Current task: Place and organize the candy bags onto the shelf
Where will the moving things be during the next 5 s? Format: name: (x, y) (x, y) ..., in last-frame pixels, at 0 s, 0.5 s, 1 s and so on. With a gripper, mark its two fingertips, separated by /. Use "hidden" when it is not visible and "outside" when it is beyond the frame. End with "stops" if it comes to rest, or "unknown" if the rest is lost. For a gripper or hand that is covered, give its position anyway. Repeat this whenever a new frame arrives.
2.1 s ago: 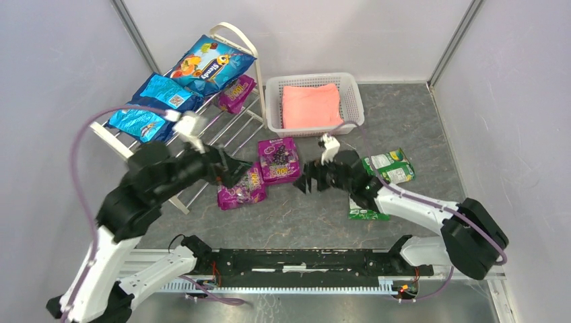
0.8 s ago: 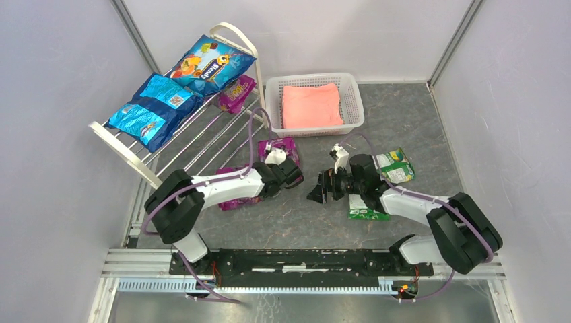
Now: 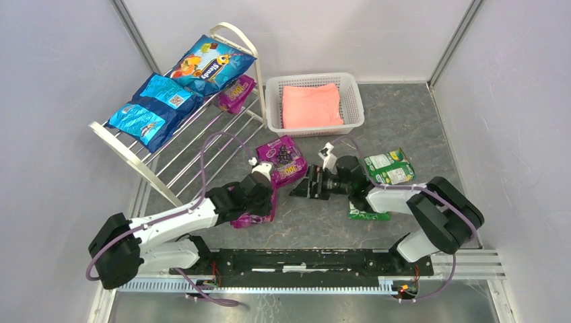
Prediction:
purple candy bag: (252, 205) (260, 208) (261, 209) (262, 209) (259, 205) (244, 183) (216, 140) (207, 123) stops
robot's left gripper: (271, 207)/(271, 207) (278, 212)/(278, 212) (279, 214)/(279, 214) (274, 209)/(285, 213) (254, 178)/(271, 188) (208, 156)/(225, 174) (178, 153)/(196, 174) (161, 163)/(176, 187) (165, 167)/(179, 192) (169, 167)/(182, 193) (181, 165)/(196, 190)
robot's right gripper: (290, 194)/(302, 196) (279, 200)/(290, 206) (267, 206)/(277, 213) (268, 209)/(273, 213) (271, 211)/(275, 214) (251, 188)/(255, 192) (214, 134)/(217, 138) (199, 118)/(203, 122) (195, 112)/(198, 116) (195, 107)/(206, 116) (207, 116)/(223, 125)

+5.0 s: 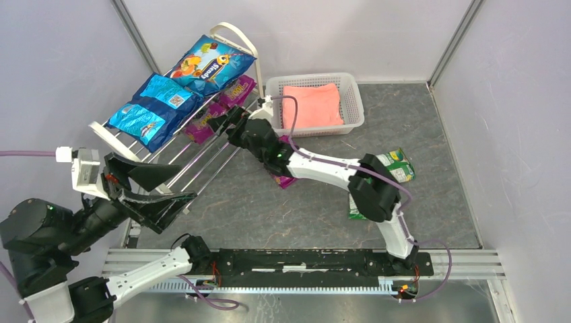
purple candy bag: (284, 161) (284, 161) (284, 161) (281, 160) (284, 164) (288, 169) (291, 174) (290, 178) (279, 185) (250, 184) (218, 170)
robot's left gripper: (184, 165)/(199, 189) (241, 160)/(258, 178) (274, 177)/(296, 185) (277, 185)/(294, 192) (283, 181)/(288, 182) (293, 185)/(293, 185) (302, 192)/(302, 192) (300, 194)/(309, 195) (288, 171)/(305, 176) (253, 152)/(270, 165) (212, 159)/(229, 177)
robot's right gripper: (211, 120)/(228, 128) (289, 157)/(308, 154) (319, 177)/(341, 169) (324, 184)/(343, 178) (318, 184)/(335, 179) (305, 175)/(315, 181) (301, 170)/(308, 182) (293, 177)/(298, 184) (285, 188)/(289, 192) (245, 178)/(249, 181) (190, 155)/(194, 159)

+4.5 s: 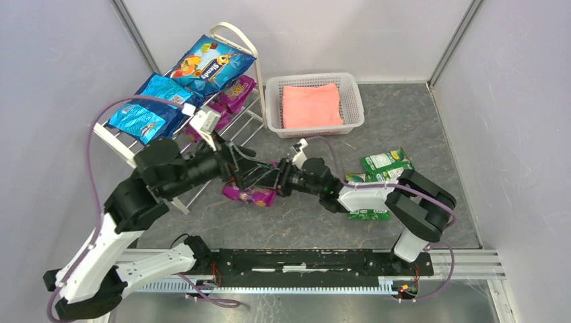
purple candy bag: (252, 185) (220, 171) (187, 157) (165, 149) (170, 154) (176, 159) (172, 155) stops
robot's left gripper: (257, 152)/(275, 164) (219, 157)/(236, 174) (184, 163)/(195, 186) (182, 166)/(193, 191) (187, 166)/(198, 190) (195, 166)/(207, 189) (198, 166)/(210, 188) (201, 167)/(213, 190) (202, 166)/(214, 189) (210, 163)/(223, 185) (231, 162)/(248, 178)
robot's right gripper: (255, 184)/(259, 187) (196, 158)/(199, 162) (167, 144)/(172, 148) (158, 151)/(165, 155) (164, 157)/(178, 165) (172, 165)/(180, 169) (159, 156)/(163, 158) (160, 151)/(164, 153) (162, 154)/(172, 160) (178, 166)/(194, 170) (276, 169)/(299, 161)

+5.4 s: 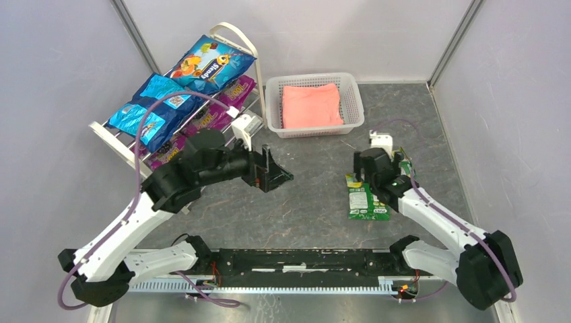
green candy bag: (388, 169) (388, 169) (388, 169) (379, 166) (377, 165) (378, 165) hidden hidden (289, 194) (296, 198) (300, 201)
robot's left gripper: (273, 164)/(292, 176) (282, 164)/(301, 173) (276, 164)/(295, 173) (271, 166)/(289, 176) (266, 168)/(285, 178) (264, 169)/(282, 179) (262, 169)/(280, 180) (259, 169)/(276, 181) (270, 184)/(289, 192) (271, 200)/(285, 201) (279, 203)/(289, 203)
robot's right gripper: (361, 171)/(387, 171) (362, 160)/(382, 154) (366, 171)/(380, 162) (368, 167)/(379, 159) (373, 165)/(377, 162) (377, 162)/(377, 162) (346, 158)/(346, 158) (288, 173)/(288, 173) (307, 191)/(307, 191) (310, 189)/(310, 189) (305, 196)/(310, 199)

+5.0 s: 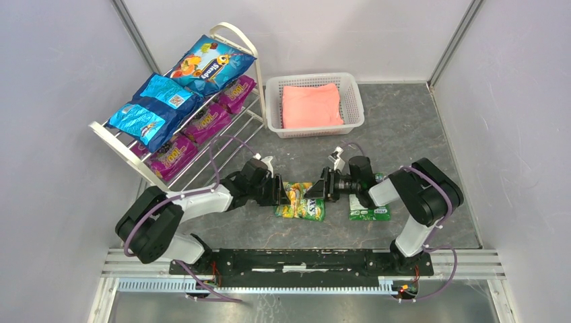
green candy bag: (300, 202) (300, 206) (284, 191) (261, 165) (237, 137) (233, 129) (234, 129) (238, 128) (240, 126) stops
robot's left gripper: (279, 203)/(289, 203) (276, 204)/(286, 203) (270, 172)/(287, 173) (238, 146)/(255, 158) (210, 152)/(229, 172) (206, 155)/(227, 174) (207, 155)/(229, 173) (209, 155)/(230, 173) (211, 155)/(232, 173) (217, 154)/(239, 171) (225, 156)/(245, 171)
robot's right gripper: (304, 197)/(310, 199) (301, 206)/(304, 208) (291, 200)/(291, 200) (257, 155)/(258, 155) (235, 132)/(236, 132) (233, 123)/(233, 123) (236, 124)/(241, 124) (242, 130)/(252, 131) (248, 125)/(250, 125) (250, 125)/(257, 125) (264, 129)/(280, 123)

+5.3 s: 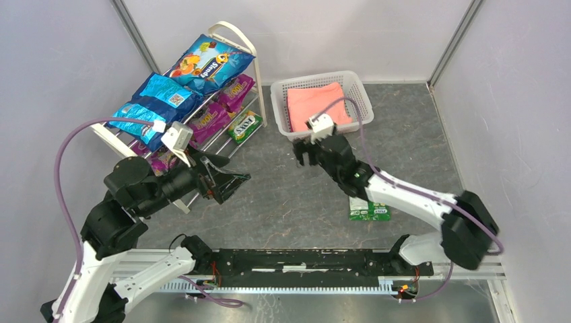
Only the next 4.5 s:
green candy bag: (368, 197) (368, 197) (362, 196) (323, 194) (285, 191) (277, 190) stops
robot's left gripper: (232, 158)/(251, 172) (251, 158)/(269, 171) (251, 162)/(268, 174) (258, 168)/(276, 177) (261, 193)/(280, 197) (261, 221)/(275, 218) (269, 213)/(274, 211) (275, 205)/(276, 205) (270, 213)/(281, 207) (279, 210)/(280, 210)
robot's right gripper: (295, 148)/(318, 138) (366, 169)/(389, 174) (363, 185)/(381, 193) (321, 190)/(339, 190) (286, 180)/(304, 175) (300, 185)/(318, 181) (299, 191)/(317, 187) (297, 193)/(313, 191) stops

